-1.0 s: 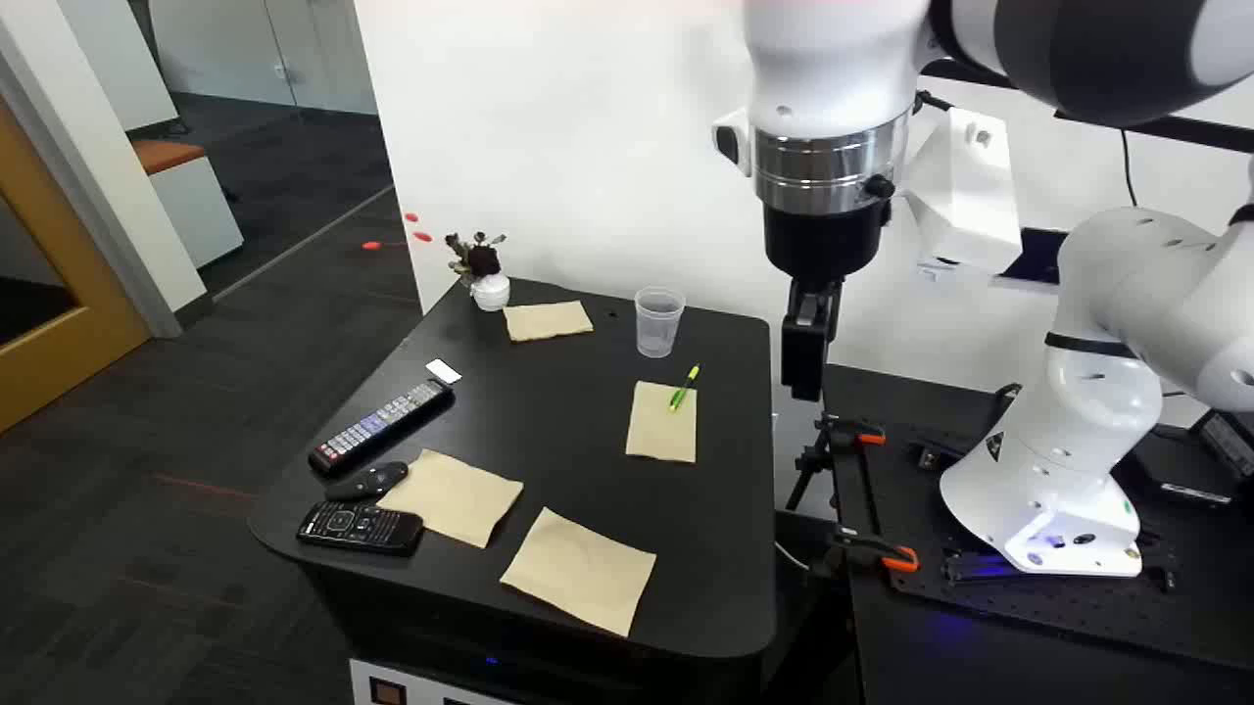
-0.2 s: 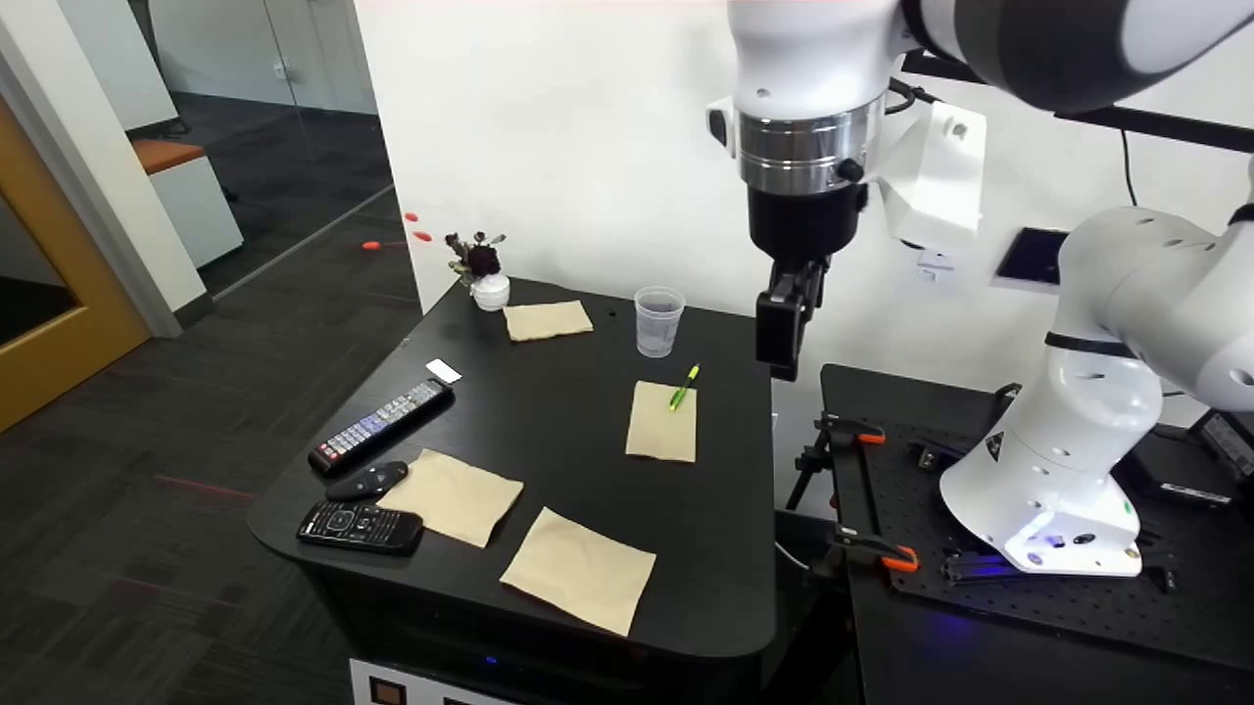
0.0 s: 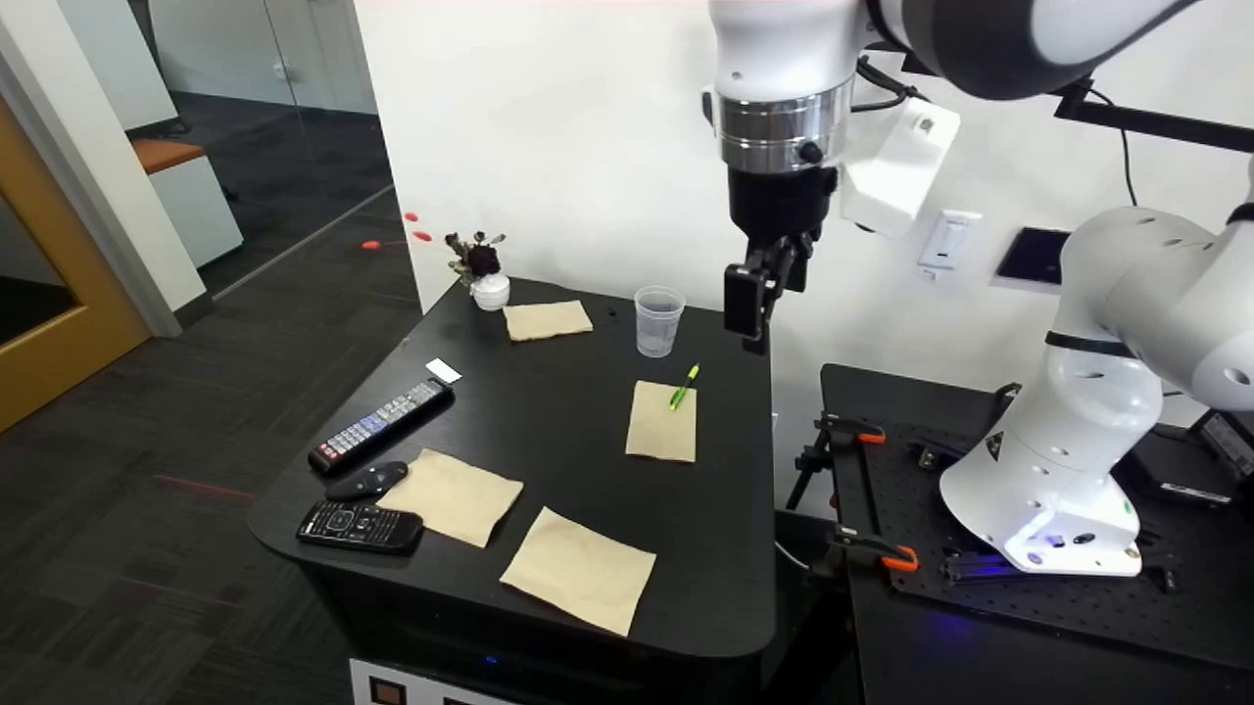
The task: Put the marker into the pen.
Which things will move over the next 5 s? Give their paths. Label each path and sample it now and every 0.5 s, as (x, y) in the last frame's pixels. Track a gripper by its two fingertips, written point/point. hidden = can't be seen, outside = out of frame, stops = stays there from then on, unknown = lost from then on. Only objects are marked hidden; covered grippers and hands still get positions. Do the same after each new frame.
gripper: (788, 292)/(754, 349) (747, 276)/(690, 306) (742, 289)/(680, 298) (777, 301)/(717, 302) (782, 304)/(721, 305) (782, 321)/(724, 318) (759, 351)/(706, 341) (735, 371)/(686, 360) (719, 387)/(672, 373) (708, 390)/(674, 378) (694, 387)/(687, 384)

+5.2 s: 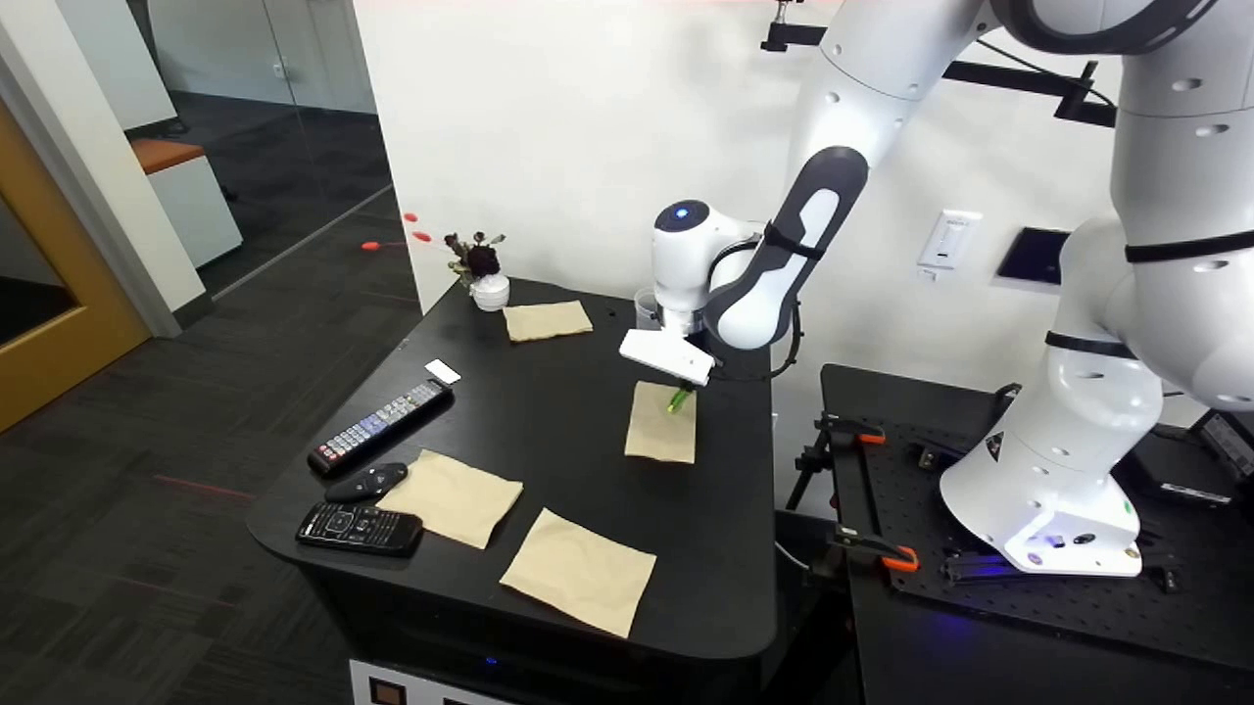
green marker: (682, 390) (656, 360) (658, 323) hidden hidden hidden hidden hidden hidden hidden hidden
gripper: (690, 386)/(685, 385) (662, 357)/(656, 355) (664, 306)/(657, 305) (683, 262)/(677, 262) (697, 236)/(691, 237) (680, 251)/(675, 250) (671, 266)/(665, 266) (662, 269)/(656, 268) (661, 260)/(656, 260) (673, 271)/(655, 271) (686, 271)/(641, 272)

